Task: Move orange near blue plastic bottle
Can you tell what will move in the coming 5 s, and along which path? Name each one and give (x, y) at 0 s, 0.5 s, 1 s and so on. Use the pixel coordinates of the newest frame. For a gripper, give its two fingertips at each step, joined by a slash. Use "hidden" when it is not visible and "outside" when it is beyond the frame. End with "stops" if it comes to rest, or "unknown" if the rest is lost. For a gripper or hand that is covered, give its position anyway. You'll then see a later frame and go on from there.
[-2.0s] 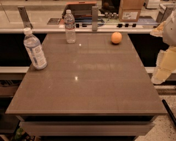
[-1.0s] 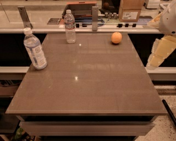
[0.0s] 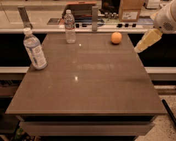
robot gripper with yellow fingers: (137, 50)/(151, 17) (131, 43)/(151, 16) (126, 39)/(147, 17) (124, 40)/(145, 19) (120, 43)/(140, 25) (117, 44)/(135, 29) (113, 45)/(130, 30) (109, 44)/(123, 31) (109, 44)/(118, 33) (109, 42)/(114, 35) (109, 42)/(113, 36)

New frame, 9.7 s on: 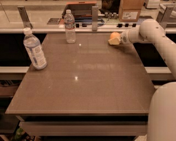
orange: (115, 38) (115, 38) (116, 37) (116, 35) (116, 34) (112, 36) (107, 37) (101, 40) (91, 45) (81, 49) (72, 51)
robot gripper with yellow fingers: (109, 42)/(113, 36) (109, 42)/(113, 36) (110, 41)/(113, 35) (110, 40)/(113, 34) (110, 39)/(114, 32) (106, 41)/(109, 34) (102, 44)/(105, 36) (95, 47)/(99, 38) (85, 52)/(89, 43) (76, 56)/(79, 47) (67, 59)/(69, 50)

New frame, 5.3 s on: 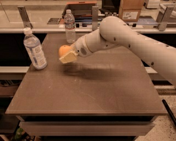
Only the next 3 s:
orange: (66, 52) (60, 55) (58, 58) stops
robot gripper with yellow fingers: (61, 60)/(63, 51) (55, 63)/(57, 54) (54, 66)/(56, 57) stops

